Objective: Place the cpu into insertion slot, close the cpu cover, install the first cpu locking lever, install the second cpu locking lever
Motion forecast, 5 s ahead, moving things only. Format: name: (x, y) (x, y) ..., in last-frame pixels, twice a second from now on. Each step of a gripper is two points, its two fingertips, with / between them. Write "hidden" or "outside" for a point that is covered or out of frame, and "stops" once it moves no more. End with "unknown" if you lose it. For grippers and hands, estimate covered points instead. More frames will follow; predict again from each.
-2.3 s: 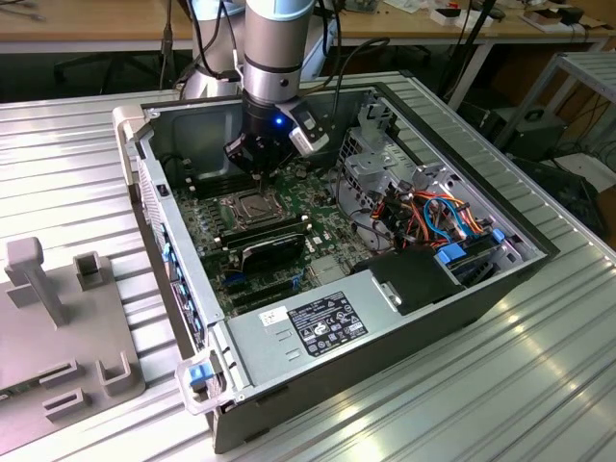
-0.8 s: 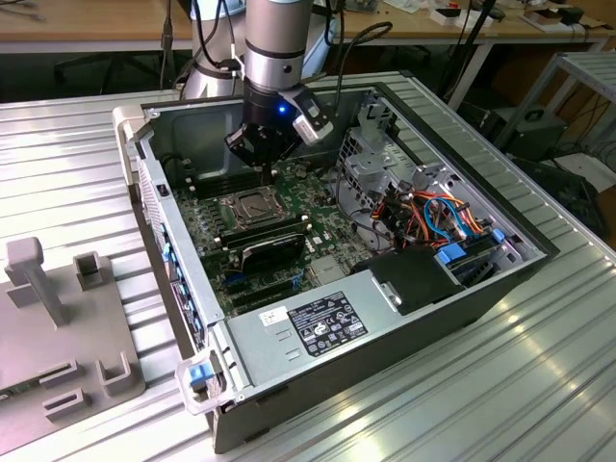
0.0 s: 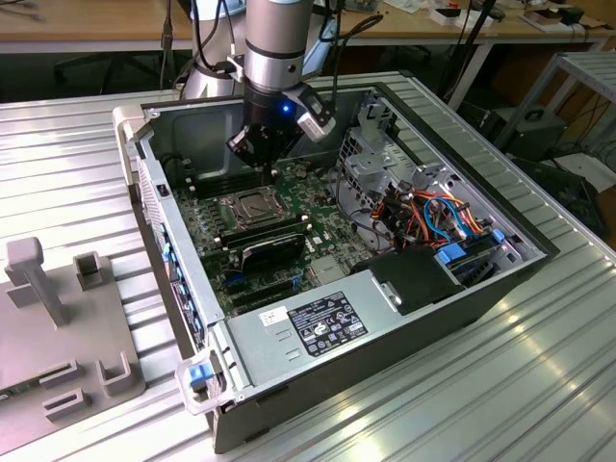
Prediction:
gripper: (264, 178)/(263, 178) (265, 174)/(265, 174) (266, 173)/(266, 173) (272, 183)/(272, 183) (275, 187)/(275, 188) (282, 191)/(282, 191) stops

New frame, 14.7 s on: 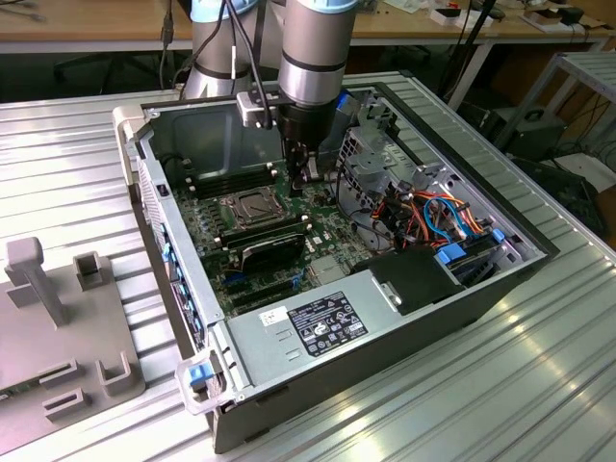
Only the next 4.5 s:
gripper: (295, 194)/(295, 194) (294, 195)/(294, 195) (292, 197)/(292, 198) (292, 198)/(292, 198) (291, 198)/(292, 198) (291, 198)/(292, 198) (292, 202)/(292, 202) (287, 205)/(287, 205) (282, 209)/(282, 210) (279, 212)/(279, 212)

